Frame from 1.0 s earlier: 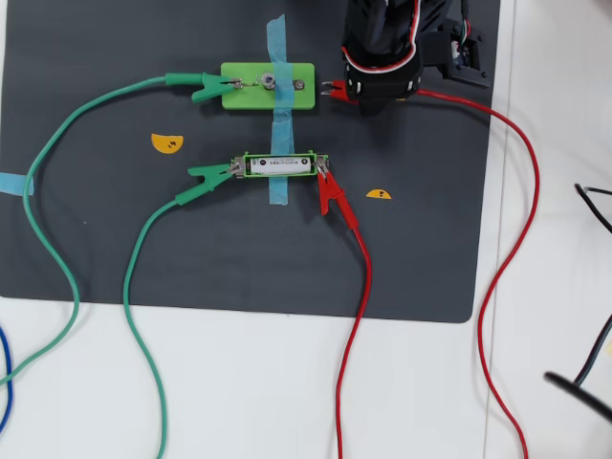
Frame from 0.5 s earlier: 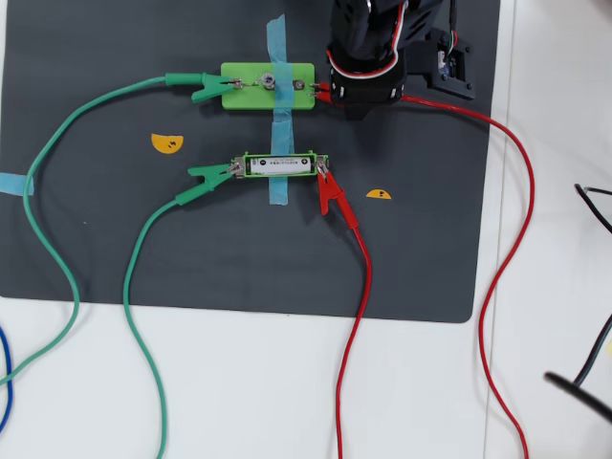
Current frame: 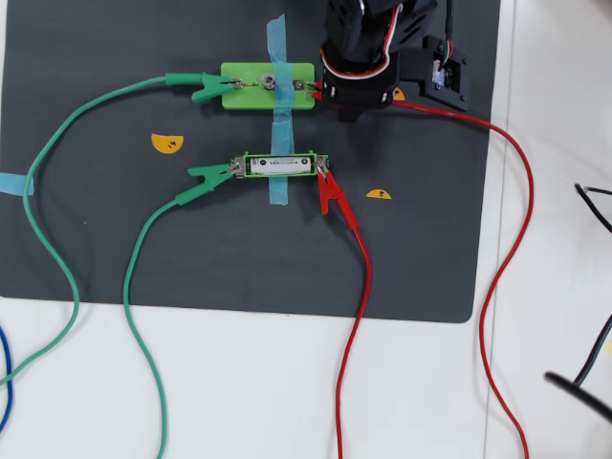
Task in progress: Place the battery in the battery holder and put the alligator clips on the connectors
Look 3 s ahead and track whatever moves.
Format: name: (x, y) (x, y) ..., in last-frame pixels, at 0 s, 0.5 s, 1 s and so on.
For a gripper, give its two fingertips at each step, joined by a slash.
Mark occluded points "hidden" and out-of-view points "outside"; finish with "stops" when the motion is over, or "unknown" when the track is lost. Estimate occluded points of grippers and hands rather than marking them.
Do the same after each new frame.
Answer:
black gripper: (346, 106)/(347, 88) (340, 107)/(342, 89) (335, 109)/(338, 90) (331, 113)/(335, 90) (326, 118)/(330, 88) (321, 125)/(324, 85) (315, 131)/(317, 82)

